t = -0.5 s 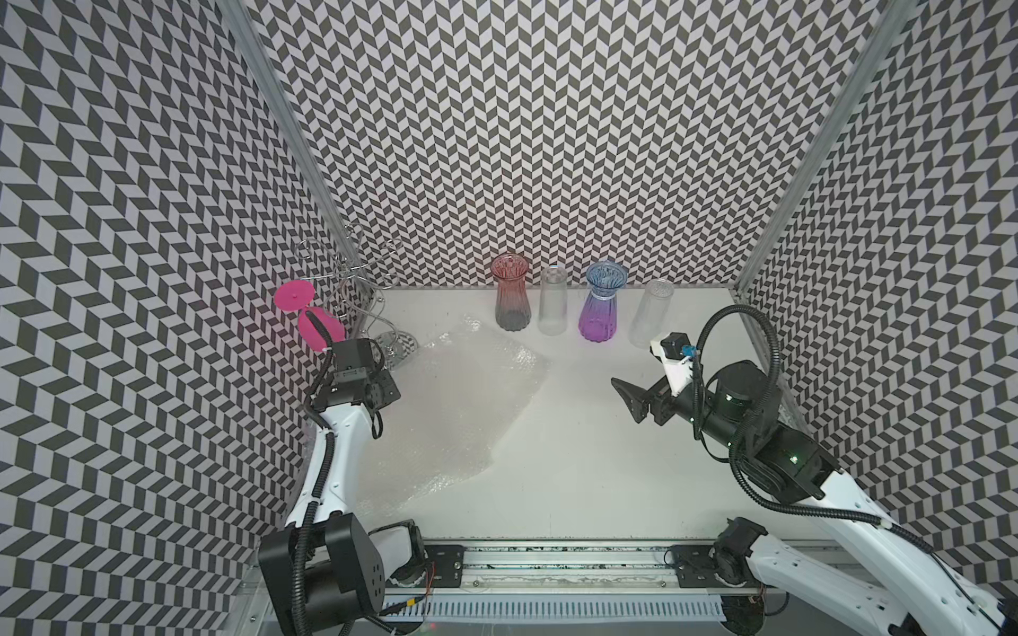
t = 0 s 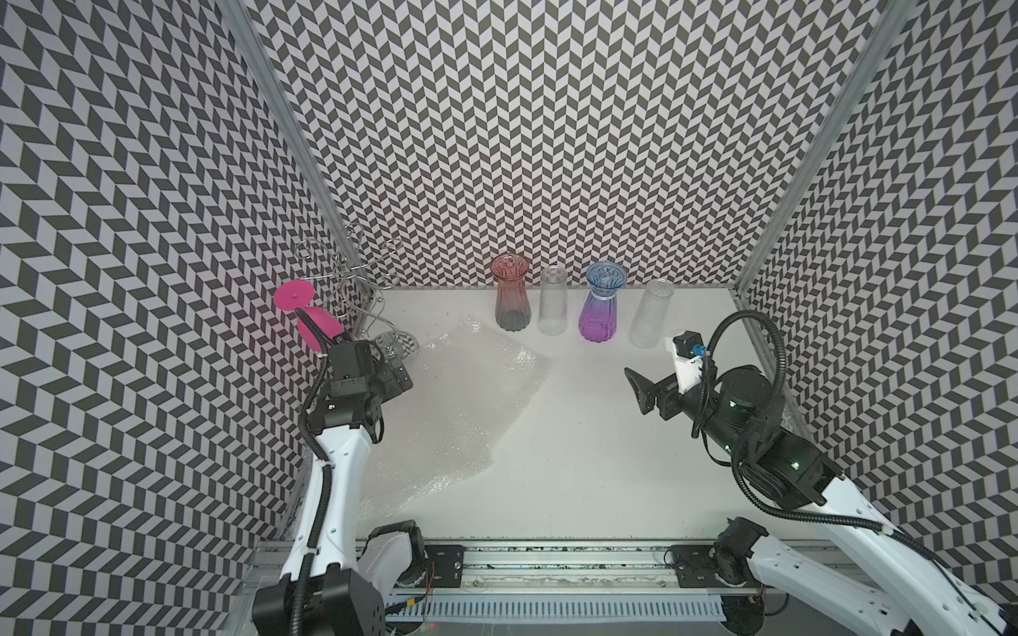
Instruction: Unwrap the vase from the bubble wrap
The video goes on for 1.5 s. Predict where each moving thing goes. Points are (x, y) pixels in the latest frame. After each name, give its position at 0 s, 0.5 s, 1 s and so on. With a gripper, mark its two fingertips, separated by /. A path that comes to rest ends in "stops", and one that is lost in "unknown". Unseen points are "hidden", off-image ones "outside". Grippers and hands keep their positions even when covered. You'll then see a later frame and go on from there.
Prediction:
left gripper: (404, 364)/(380, 356) (444, 360)/(401, 355) (444, 363)/(405, 359) (446, 366)/(409, 363)
right gripper: (624, 367)/(671, 366) (653, 363)/(695, 363) (672, 363)/(710, 365) (669, 359)/(708, 361)

